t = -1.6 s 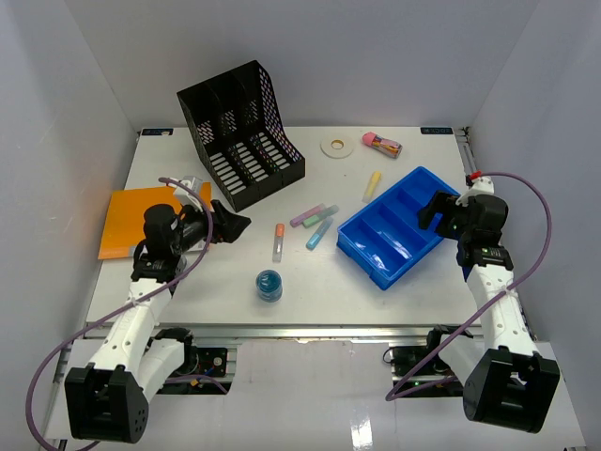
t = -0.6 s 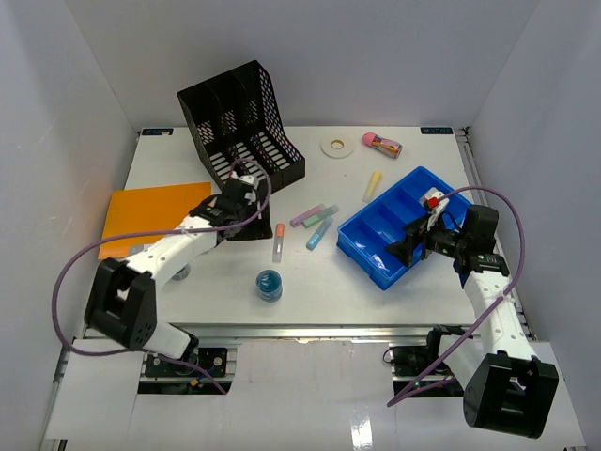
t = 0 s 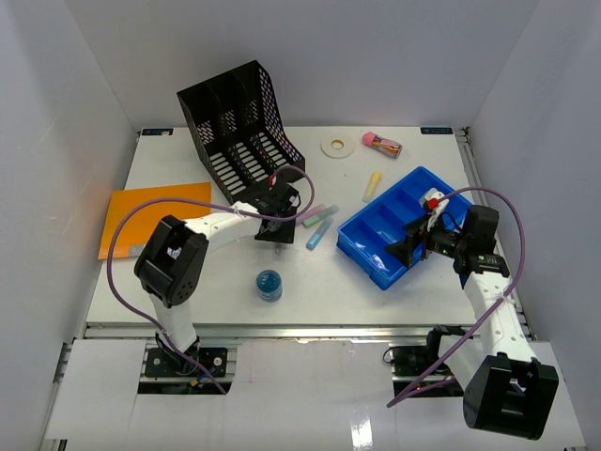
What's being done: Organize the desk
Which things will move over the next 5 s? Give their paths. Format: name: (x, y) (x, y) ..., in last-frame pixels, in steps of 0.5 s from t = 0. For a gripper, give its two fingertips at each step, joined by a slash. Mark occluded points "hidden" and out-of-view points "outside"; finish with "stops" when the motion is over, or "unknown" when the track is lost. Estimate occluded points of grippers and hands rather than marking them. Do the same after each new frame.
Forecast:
orange highlighter: (278, 242) (277, 242) (281, 237) (320, 216) (365, 232) (373, 238) (376, 250) stops
robot's left gripper: (268, 238)/(287, 240) (271, 242)/(283, 243) (273, 238)/(281, 239) (319, 215)/(325, 212) (363, 234)/(369, 230) (369, 235)/(375, 231) (365, 238)/(383, 227) (296, 205)/(326, 205) (217, 228)/(251, 231) (189, 226)/(224, 223) (190, 226)/(225, 223)
robot's right gripper: (384, 246)/(401, 227) (384, 246)/(401, 227) (384, 246)/(401, 227) (385, 245)/(402, 226) (387, 243)/(406, 225) (387, 243)/(407, 225) (386, 244)/(405, 225) (363, 280)/(360, 245) (315, 250)/(304, 232) (319, 253)/(309, 240) (320, 247)/(310, 234)

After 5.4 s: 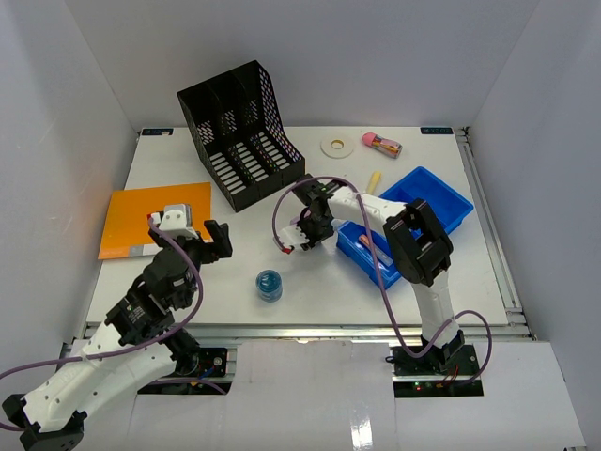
blue highlighter: (321, 234) (314, 228) (353, 233) (368, 244) (371, 250) stops
purple highlighter: (307, 215) hidden (307, 215) (307, 215) (307, 215) (307, 215) (307, 215) (306, 216) (301, 221) (302, 219) (324, 216)
robot's left gripper: (190, 226)/(226, 223) (191, 226)/(227, 223) (204, 227)/(239, 228) (233, 231)/(265, 239) (288, 208)/(310, 219) (310, 199)/(324, 207) (310, 203)/(321, 211) (306, 208)/(316, 215) (302, 216)/(308, 220) (302, 208)/(309, 210) (322, 210)/(327, 208)
robot's right gripper: (317, 242)/(313, 237) (288, 233)/(286, 227) (353, 192)/(357, 187) (360, 234)/(368, 226) (376, 232)/(386, 213) (377, 237)/(384, 216) (377, 238)/(384, 217) (378, 238)/(384, 217) (378, 240)/(384, 219) (364, 241)/(372, 226) (333, 218)/(346, 213)

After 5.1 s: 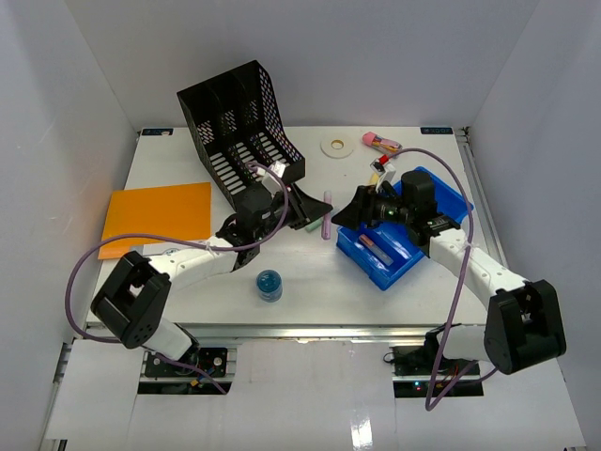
purple highlighter: (327, 215) (330, 212) (332, 210) (345, 219) (362, 232) (375, 244) (372, 258) stops
green highlighter: (322, 219) (322, 219) (322, 219) (322, 219) (322, 219) (322, 219) (322, 219) (322, 219) (315, 216) (323, 203) (342, 218)
robot's left gripper: (326, 208)/(331, 206) (330, 205)/(335, 202) (333, 204)/(337, 202) (331, 205)/(343, 201) (299, 192)/(322, 198) (293, 217)/(317, 228) (308, 212)/(326, 227) (314, 212)/(323, 220) (306, 219)/(312, 223) (325, 206)/(330, 208) (343, 216)/(348, 217)
robot's right gripper: (331, 219)/(345, 215) (327, 215)/(338, 212) (324, 215)/(330, 214) (333, 213)/(336, 211) (361, 220)/(364, 217) (367, 254)/(379, 243) (380, 249)/(395, 231) (379, 252)/(392, 233) (379, 250)/(393, 232) (360, 214)/(373, 210) (342, 195)/(354, 196)

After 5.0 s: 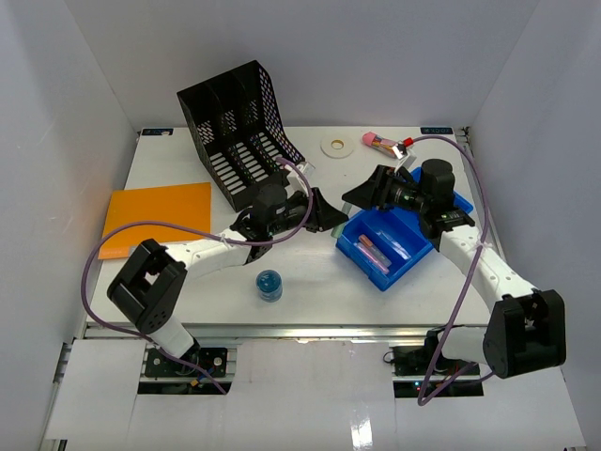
purple highlighter: (372, 258) (372, 258) (372, 258) (372, 258) (372, 258) (372, 258) (372, 258) (375, 259) (386, 263) (399, 272) (399, 272)
green highlighter: (342, 218) (346, 217) (350, 217) (364, 225) (379, 239) (379, 256) (379, 256) (382, 256) (393, 258) (406, 267) (406, 267)
blue compartment tray: (405, 227) (405, 227) (405, 227) (405, 227) (405, 227) (405, 227) (405, 227) (405, 227) (410, 228) (421, 236) (421, 236)
robot's left gripper: (342, 216)/(347, 217) (348, 218)/(352, 219) (345, 213)/(360, 216) (318, 209)/(339, 220) (260, 219)/(288, 234) (244, 217)/(274, 233) (242, 218)/(272, 233) stops
robot's right gripper: (342, 196)/(353, 196) (345, 195)/(348, 196) (344, 196)/(347, 196) (359, 201)/(362, 199) (368, 228)/(371, 225) (360, 226)/(372, 205) (344, 248)/(355, 230) (350, 248)/(355, 243) (365, 260)/(367, 257) (378, 271)/(385, 262) (369, 246)/(379, 223)

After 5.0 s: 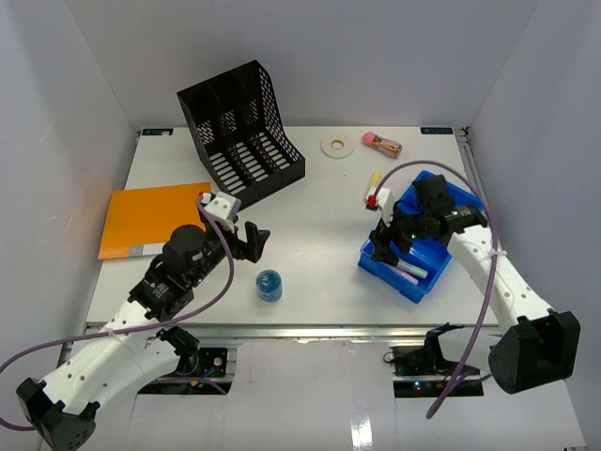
yellow highlighter: (372, 186) (372, 186) (372, 186) (372, 186) (372, 186) (372, 186) (372, 186) (371, 186) (365, 184) (356, 178) (386, 242)
robot's left gripper: (238, 216)/(268, 230) (238, 219)/(268, 232) (236, 219)/(267, 231) (237, 220)/(267, 233) (238, 221)/(268, 234) (238, 221)/(268, 234) (237, 220)/(267, 233) (236, 220)/(267, 232) (236, 220)/(266, 232) (235, 219)/(265, 232) (248, 231)/(275, 244)
robot's right gripper: (371, 257)/(380, 236) (352, 197)/(369, 186) (356, 179)/(378, 175) (359, 173)/(382, 171) (362, 178)/(385, 177) (361, 193)/(383, 192) (359, 184)/(381, 182) (357, 189)/(377, 186) (358, 190)/(364, 188) (351, 176)/(356, 172) (384, 256)/(387, 250)

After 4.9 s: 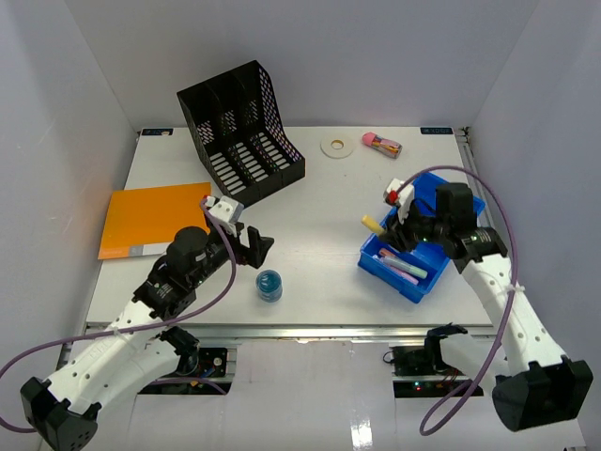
yellow highlighter: (382, 234) (396, 262) (397, 271) (397, 271) (397, 271) hidden hidden hidden hidden hidden (397, 271)
small blue round jar: (269, 286) (269, 286) (269, 286) (269, 286) (269, 286) (269, 286) (269, 286) (269, 286) (269, 282) (268, 279) (281, 262)
robot's left gripper: (245, 224)/(273, 239) (249, 258)/(273, 261) (247, 270)/(272, 267) (257, 266)/(284, 265) (256, 271)/(285, 276) (234, 248)/(265, 245) (181, 251)/(209, 237) (184, 261)/(211, 247) (185, 262)/(211, 249) (187, 264)/(214, 251) (192, 268)/(218, 254)
robot's right gripper: (377, 237)/(381, 230) (394, 266)/(398, 260) (392, 269)/(403, 251) (376, 262)/(385, 233) (370, 270)/(376, 241) (313, 294)/(309, 263) (265, 301)/(266, 272) (260, 291)/(261, 262) (260, 282)/(263, 252) (261, 289)/(267, 262) (263, 285)/(267, 265)

